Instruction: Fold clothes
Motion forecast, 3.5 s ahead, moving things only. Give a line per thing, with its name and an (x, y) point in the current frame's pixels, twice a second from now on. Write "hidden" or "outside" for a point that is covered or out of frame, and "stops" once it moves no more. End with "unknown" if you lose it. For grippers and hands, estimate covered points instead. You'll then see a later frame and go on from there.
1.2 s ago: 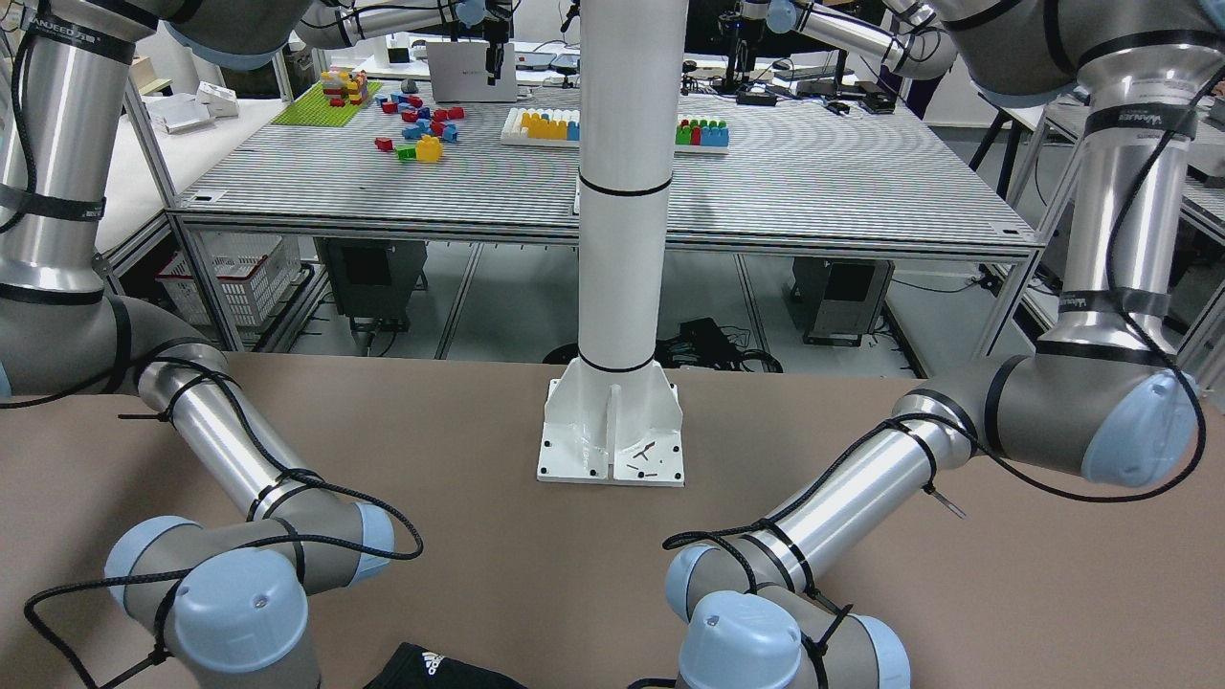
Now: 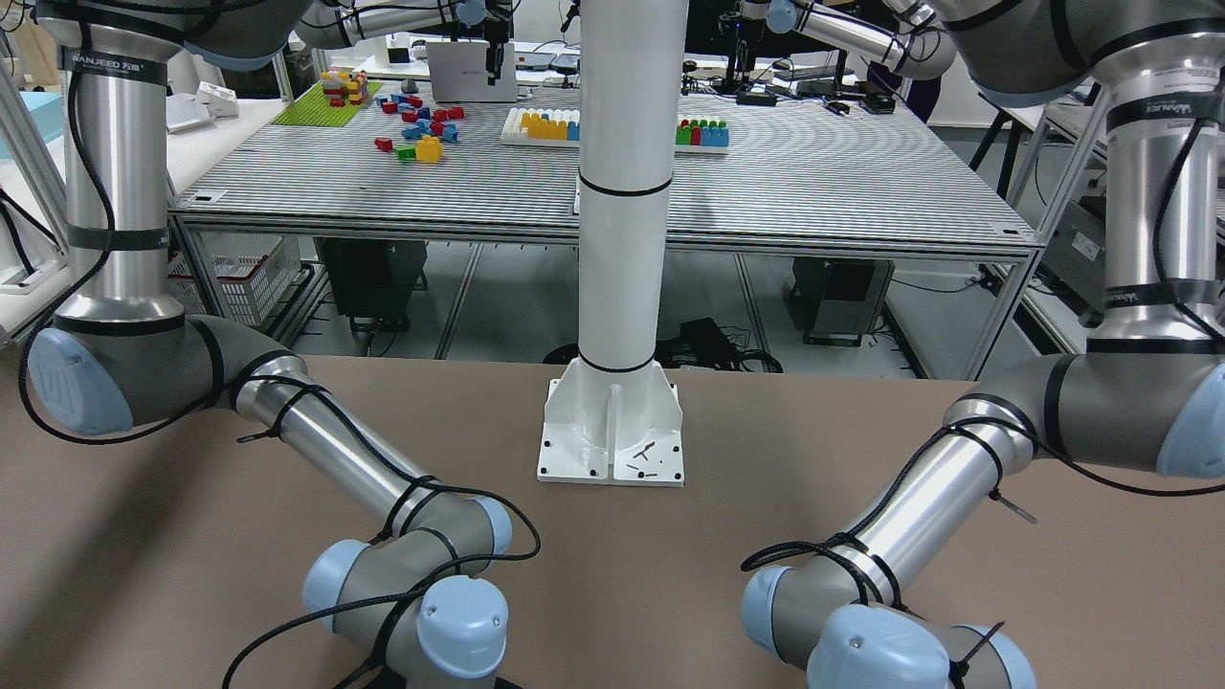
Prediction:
black garment with white logo: (502, 685) (428, 679) (410, 677) stops

